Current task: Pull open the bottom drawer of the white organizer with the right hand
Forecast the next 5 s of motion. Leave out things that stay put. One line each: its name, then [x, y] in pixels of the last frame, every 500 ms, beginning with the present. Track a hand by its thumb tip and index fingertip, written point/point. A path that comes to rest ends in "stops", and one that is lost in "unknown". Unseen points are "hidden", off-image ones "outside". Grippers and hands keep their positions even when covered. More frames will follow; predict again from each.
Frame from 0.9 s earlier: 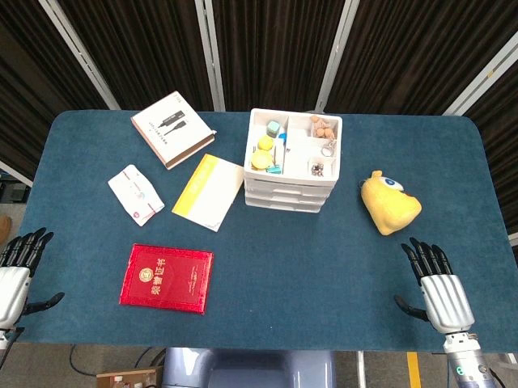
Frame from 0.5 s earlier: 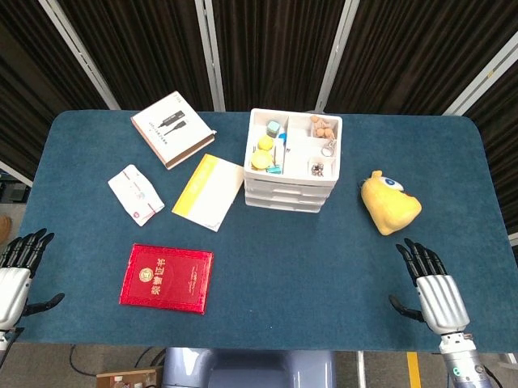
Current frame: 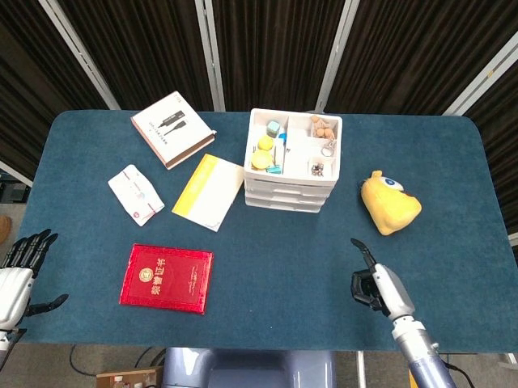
clear plastic drawer: [286, 183] [286, 183] [286, 183] [286, 183] [286, 183] [286, 183] [286, 183] [286, 183] [285, 183] [283, 185] [279, 193]
right robot hand: [355, 281]/[352, 240] [298, 265]/[299, 229] [281, 248]/[285, 218] [276, 238]/[282, 211] [273, 230]/[274, 208] [270, 224]/[267, 205] [271, 224]/[268, 206] [274, 224]/[273, 206] [274, 222]/[274, 204] [271, 223]/[269, 206] [267, 232]/[266, 216]

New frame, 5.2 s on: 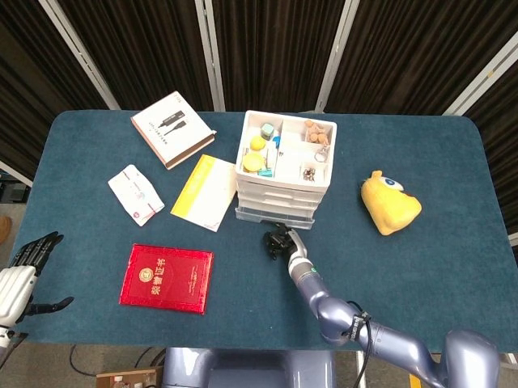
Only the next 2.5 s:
clear plastic drawer: [278, 196] [278, 199] [278, 199] [278, 199] [274, 213] [271, 226]
blue and white marker: hidden hidden hidden hidden [282, 208] [278, 223]
right robot hand: [266, 238]/[266, 221] [263, 255]/[270, 229] [269, 259]/[273, 223] [290, 246]/[292, 213] [291, 249]/[282, 238] [290, 264]/[279, 248]

